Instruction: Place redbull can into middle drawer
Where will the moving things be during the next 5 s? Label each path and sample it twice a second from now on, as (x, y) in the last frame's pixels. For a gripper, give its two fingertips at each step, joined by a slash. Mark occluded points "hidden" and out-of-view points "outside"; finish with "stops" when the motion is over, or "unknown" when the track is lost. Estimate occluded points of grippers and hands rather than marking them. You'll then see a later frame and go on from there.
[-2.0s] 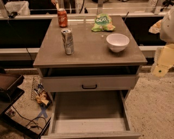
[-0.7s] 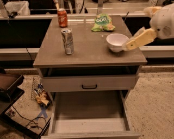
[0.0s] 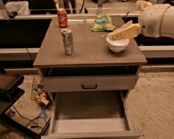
robot gripper: (108, 36)/(137, 3) (107, 37)/(135, 4) (91, 41)/(115, 10) (73, 46)/(94, 19) (60, 52)/(80, 26) (56, 49)/(75, 26) (58, 47)/(76, 25) (59, 43)/(71, 29) (59, 39)/(66, 32) stops

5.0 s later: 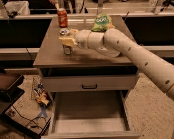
slim silver Red Bull can: (66, 41) (67, 39) (70, 41) (82, 69) (103, 87) (113, 96) (112, 102) (103, 102) (93, 102) (88, 106) (85, 112)
robot gripper: (59, 39)/(65, 32) (59, 36)/(66, 29) (61, 38)/(68, 29) (74, 67)/(81, 57) (96, 86)/(103, 77) (107, 95)/(113, 87) (107, 102)/(112, 94) (99, 102)/(103, 94) (89, 102)/(92, 94) (83, 107)/(86, 99) (80, 113)/(83, 105)

